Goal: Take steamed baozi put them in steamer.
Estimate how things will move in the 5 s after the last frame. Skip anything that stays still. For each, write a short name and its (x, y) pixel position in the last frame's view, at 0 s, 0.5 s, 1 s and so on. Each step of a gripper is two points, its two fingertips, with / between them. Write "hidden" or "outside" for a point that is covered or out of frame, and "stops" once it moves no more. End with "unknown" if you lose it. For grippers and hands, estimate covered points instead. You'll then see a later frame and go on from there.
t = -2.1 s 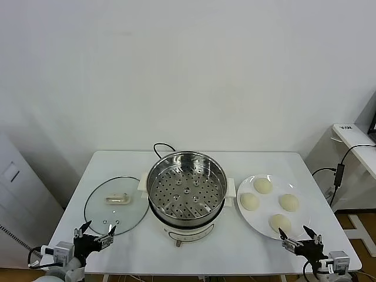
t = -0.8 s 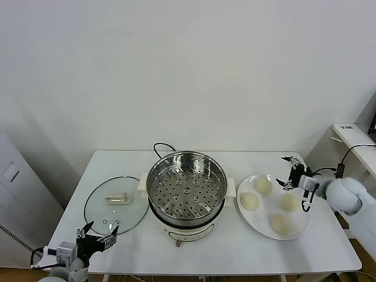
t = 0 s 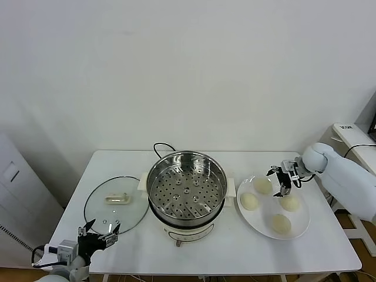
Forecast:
white baozi: (263, 186) (263, 186) (263, 185) (258, 172) (235, 146) (201, 150) (191, 164) (189, 171) stops
robot's right gripper: (267, 176)/(273, 195) (262, 176)/(267, 193) (261, 180)/(265, 191) (254, 159)/(259, 170) (220, 137)/(230, 147) (189, 154)/(202, 159) (184, 168)/(198, 169) (183, 173)/(196, 174) (181, 172)/(201, 174) (196, 155)/(218, 161) (233, 150)/(250, 166)

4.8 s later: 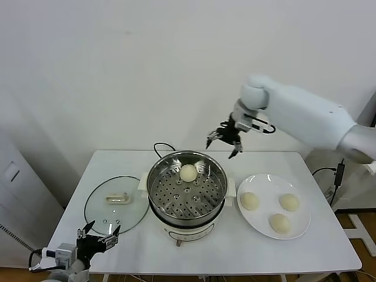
white baozi: (250, 201) (250, 201) (250, 201) (250, 201) (250, 201) (251, 200) (261, 182) (239, 163) (197, 161) (176, 174) (174, 179)
robot's right gripper: (219, 148)/(239, 162) (245, 161)/(259, 179) (248, 180)/(259, 199) (248, 190)/(257, 209) (248, 197)/(253, 208) (252, 195)/(256, 204) (261, 174)/(264, 185) (233, 157)/(234, 168) (193, 159)/(192, 169) (177, 175)/(176, 185) (172, 180)/(171, 191)

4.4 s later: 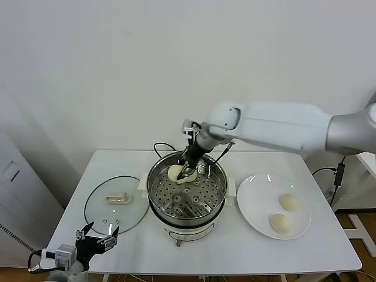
white baozi: (177, 173) (174, 178) (171, 183) (169, 186) stops
white baozi: (280, 223) (280, 223) (280, 223) (280, 223) (280, 223) (280, 223) (280, 223) (280, 223) (281, 223) (278, 210) (250, 199)
robot's right gripper: (179, 172)/(178, 183) (173, 179)/(172, 190) (173, 175)/(171, 194) (200, 159)/(201, 180) (260, 170)/(266, 191) (282, 192)/(292, 214) (284, 206)/(296, 227) (279, 213)/(290, 234) (278, 219)/(285, 232) (277, 207)/(282, 218) (250, 164)/(256, 175)

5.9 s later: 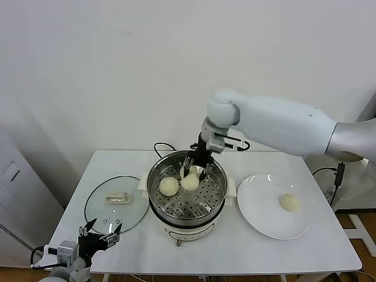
white baozi: (190, 181) (188, 190) (185, 199) (183, 206) stops
white baozi: (289, 202) (289, 202) (289, 202) (289, 202) (289, 202) (289, 202) (289, 202) (289, 202) (289, 202) (290, 202) (289, 191)
robot's left gripper: (96, 223)/(119, 227) (96, 222)/(120, 226) (94, 222)/(118, 226) (93, 222)/(118, 226) (93, 220)/(117, 224) (95, 217)/(119, 221) stops
robot's right gripper: (185, 185)/(198, 188) (182, 206)/(195, 204) (180, 208)/(192, 206) (174, 203)/(198, 199) (203, 168)/(226, 174) (265, 159)/(282, 176) (287, 170)/(300, 189) (288, 182)/(299, 200) (284, 191)/(294, 209) (287, 196)/(293, 208) (288, 190)/(293, 199)

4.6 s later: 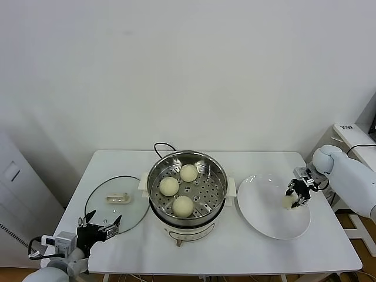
white baozi: (290, 202) (288, 189) (264, 183) (239, 178) (214, 172) (210, 181) (206, 190) stops
robot's left gripper: (95, 214)/(119, 218) (93, 215)/(117, 219) (91, 217)/(115, 222) (92, 218)/(116, 222) (92, 218)/(116, 223) (91, 218)/(115, 223) (91, 219)/(115, 224) (90, 216)/(114, 220) (92, 212)/(116, 216) (86, 208)/(110, 218) (95, 199)/(111, 215)
robot's right gripper: (288, 197)/(293, 207) (286, 184)/(290, 193) (259, 160)/(262, 170) (229, 161)/(230, 171) (213, 170)/(214, 180) (206, 183)/(209, 193) (203, 180)/(207, 199) (206, 150)/(204, 170) (230, 112)/(217, 128) (270, 124)/(251, 131) (302, 155)/(280, 157)

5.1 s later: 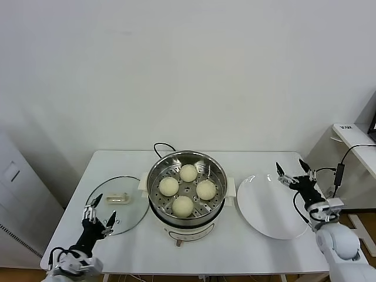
glass lid with cream handle: (117, 206) (117, 206) (117, 206) (117, 206) (116, 205) (111, 201) (103, 186) (111, 171) (127, 164) (150, 169) (162, 173)
robot's left gripper: (99, 197)/(113, 214) (113, 191)/(118, 206) (116, 188)/(118, 203) (116, 185)/(117, 199) (117, 183)/(117, 193) (114, 185)/(114, 187) (98, 167)/(99, 168) (94, 141)/(94, 142) (128, 141)/(128, 143) (150, 145)/(150, 147) (165, 145)/(165, 147)
robot's right gripper: (303, 160)/(281, 162) (306, 171)/(284, 173) (303, 173)/(281, 174) (303, 173)/(280, 175) (303, 174)/(281, 175) (301, 174)/(279, 175) (301, 172)/(279, 174) (304, 169)/(281, 172) (306, 169)/(284, 171) (306, 171)/(283, 174) (305, 172)/(282, 174)

